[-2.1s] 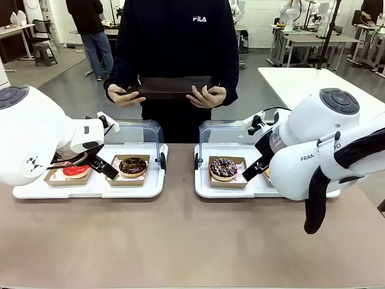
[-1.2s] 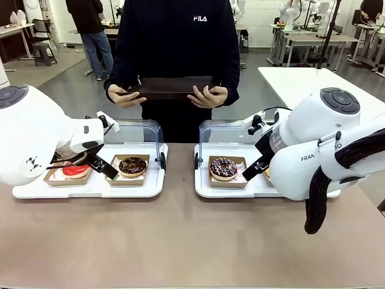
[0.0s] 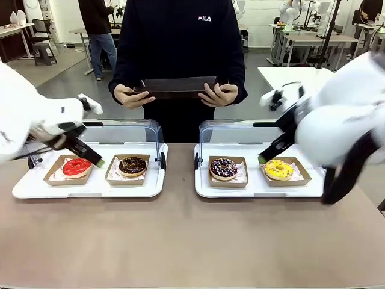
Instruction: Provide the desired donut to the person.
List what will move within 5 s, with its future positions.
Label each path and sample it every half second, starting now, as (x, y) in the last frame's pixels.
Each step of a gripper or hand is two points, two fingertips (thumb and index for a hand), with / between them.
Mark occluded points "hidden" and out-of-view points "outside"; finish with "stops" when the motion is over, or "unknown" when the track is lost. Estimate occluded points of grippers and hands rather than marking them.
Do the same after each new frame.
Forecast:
hand on the left: (134, 91)/(149, 92) (133, 91)/(148, 92) (132, 91)/(146, 92) (131, 91)/(145, 92) (130, 91)/(144, 93) (130, 91)/(144, 92) (129, 91)/(143, 92) (130, 90)/(143, 92) (131, 90)/(144, 92) (131, 89)/(143, 91) (109, 95)/(108, 101)
hand on the right: (221, 88)/(217, 84) (219, 88)/(215, 84) (217, 88)/(214, 84) (216, 88)/(212, 84) (215, 88)/(212, 84) (214, 88)/(211, 84) (213, 88)/(210, 83) (213, 88)/(210, 83) (214, 88)/(211, 83) (215, 88)/(214, 89) (214, 89)/(217, 98)
robot's left gripper: (100, 165)/(81, 152) (34, 162)/(26, 149) (15, 158)/(10, 143) (11, 157)/(7, 140) (7, 154)/(3, 137) (3, 143)/outside (4, 137)/outside stops
robot's right gripper: (282, 144)/(264, 158) (332, 130)/(326, 146) (336, 127)/(331, 141) (334, 125)/(328, 139) (334, 126)/(328, 141) (332, 124)/(327, 139) (331, 121)/(325, 137) (332, 117)/(326, 133) stops

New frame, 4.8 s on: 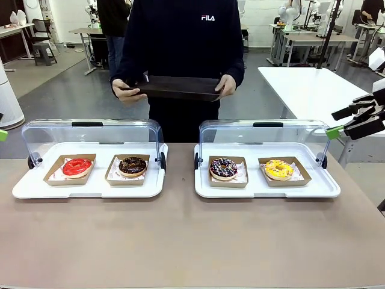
black serving tray: (173, 88) (171, 89) (164, 89) (163, 89) (172, 89) (176, 90) (177, 90) (179, 90) stops
hand on the left: (129, 87)/(140, 90) (78, 107)/(61, 119) (73, 108)/(64, 120) (73, 108)/(64, 120) (81, 110)/(64, 119) stops
hand on the right: (215, 90)/(218, 99) (212, 89)/(216, 97) (206, 88)/(211, 96) (206, 87)/(211, 96) (215, 86)/(219, 95) (218, 87)/(223, 96) (219, 87)/(224, 96) (221, 87)/(226, 95) stops
robot's left gripper: (6, 138)/(2, 120) (6, 138)/(2, 120) (6, 138)/(2, 120) (6, 138)/(2, 120) (7, 140)/(4, 121) (22, 180)/(27, 157) (20, 188)/(35, 165) (24, 183)/(37, 160) (43, 178)/(53, 158) (48, 182)/(57, 162) (49, 184)/(55, 172)

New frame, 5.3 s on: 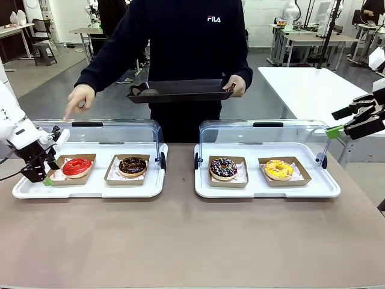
red donut in cardboard box: (70, 170) (72, 169) (73, 167) (67, 169) (49, 169) (34, 147) (32, 142) stops
hand on the left: (82, 110)/(65, 119) (82, 110)/(65, 119) (82, 110)/(65, 119) (87, 109)/(73, 117) (111, 103)/(109, 110) (132, 94)/(132, 104) (134, 93)/(133, 103) (135, 93)/(133, 103) (134, 93)/(133, 103) (133, 94)/(131, 103) (128, 91)/(123, 98)
robot's left gripper: (53, 181)/(56, 177) (54, 184)/(56, 179) (55, 181)/(55, 181) (49, 180)/(49, 180) (20, 183)/(20, 183) outside (1, 161)/(1, 160) stops

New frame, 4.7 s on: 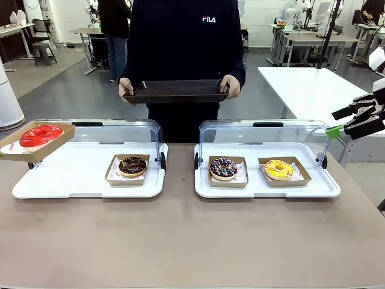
red donut in cardboard box: (35, 141) (35, 141) (35, 141) (35, 141) (42, 135) (77, 100) (116, 82) (141, 92) (148, 101) stops
black serving tray: (176, 92) (173, 92) (171, 107) stops
hand on the left: (132, 94)/(131, 103) (126, 90)/(119, 95) (115, 99)/(106, 108) (114, 102)/(106, 111) (114, 102)/(106, 111) (111, 102)/(106, 111) stops
hand on the right: (221, 91)/(227, 99) (229, 86)/(232, 99) (231, 105)/(236, 117) stops
robot's left gripper: outside outside outside outside outside (29, 118)/(30, 118) (97, 87)/(97, 87) (127, 98)/(127, 98) (130, 107)/(130, 107) (127, 115)/(133, 102) (123, 109)/(131, 95)

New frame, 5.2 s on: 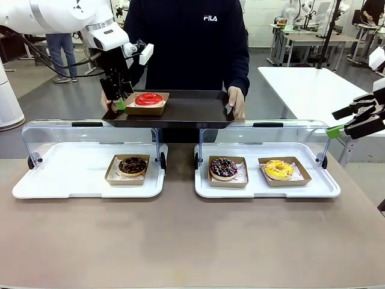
red donut in cardboard box: (147, 104) (148, 102) (148, 100) (152, 95) (159, 92) stops
black serving tray: (170, 109) (171, 107) (173, 104) (175, 99) (180, 96) (180, 97) stops
hand on the left: (110, 102)/(106, 111) (113, 101)/(108, 111) (117, 99)/(110, 112) (122, 93)/(117, 105) (132, 93)/(127, 102) (135, 98)/(128, 101) (136, 97)/(128, 101) (135, 97)/(128, 101) stops
hand on the right: (231, 105)/(235, 118) (230, 100)/(236, 117) (229, 94)/(236, 116) (228, 90)/(231, 113) (225, 93)/(228, 109) (224, 99)/(231, 107) (224, 100)/(232, 108) (226, 101)/(233, 108) (226, 100)/(232, 107) (224, 99)/(231, 106) (223, 99)/(230, 106)
robot's left gripper: (123, 109)/(131, 95) (119, 109)/(129, 96) (119, 109)/(129, 96) (119, 109)/(129, 96) (119, 109)/(129, 96) (66, 104)/(80, 92) (15, 128)/(26, 110) outside/(2, 119) (1, 130)/(2, 110) (10, 126)/(12, 107) (8, 127)/(10, 107)

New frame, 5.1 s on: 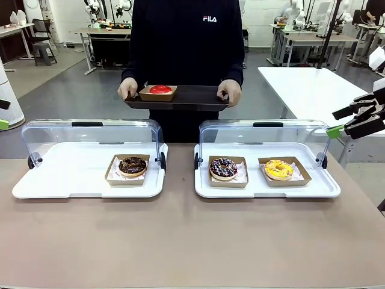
red donut in cardboard box: (158, 93) (156, 93) (154, 92) (147, 92) (151, 91) (154, 92) stops
black serving tray: (177, 98) (176, 97) (173, 97) (166, 97) (171, 96) (174, 97) stops
hand on the left: (132, 96)/(125, 100) (131, 95)/(123, 99) (128, 94)/(121, 98) (122, 93)/(114, 97) (126, 93)/(118, 97) (129, 93)/(121, 98) stops
hand on the right: (223, 99)/(230, 106) (243, 99)/(252, 111) (276, 107)/(289, 119) stops
robot's right gripper: (334, 118)/(328, 134) (334, 118)/(328, 134) (334, 118)/(328, 134) (334, 118)/(328, 134) (334, 118)/(328, 134) (324, 130)/(328, 152) (308, 153)/(318, 176) (295, 169)/(306, 190) (297, 166)/(307, 186) (299, 176)/(304, 185) (299, 180)/(301, 183)

